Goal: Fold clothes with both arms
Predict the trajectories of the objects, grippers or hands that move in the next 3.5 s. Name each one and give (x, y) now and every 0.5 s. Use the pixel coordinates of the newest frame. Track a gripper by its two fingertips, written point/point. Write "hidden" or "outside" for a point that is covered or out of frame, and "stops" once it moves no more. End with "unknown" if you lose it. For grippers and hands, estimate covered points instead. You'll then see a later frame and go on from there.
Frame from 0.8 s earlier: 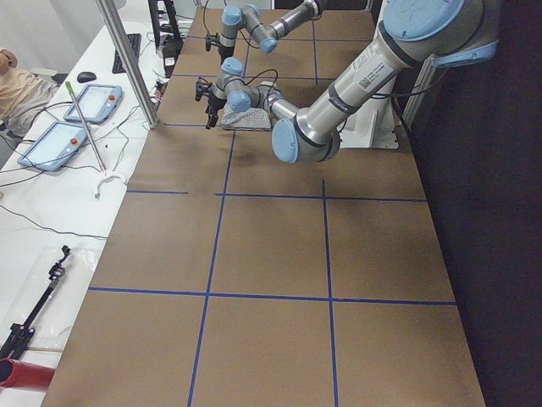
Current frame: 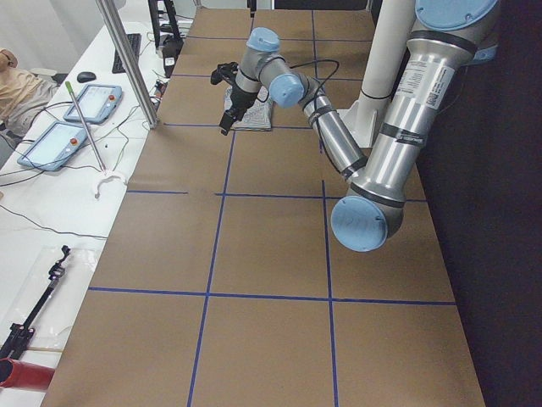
robot's left gripper: (224, 134)/(237, 121) (227, 182)/(239, 165) (230, 247)/(241, 222) (252, 275)/(260, 246) (249, 276)/(258, 247) stops
robot's right gripper: (252, 20)/(249, 11) (276, 13)/(274, 5) (287, 11)/(287, 5) stops

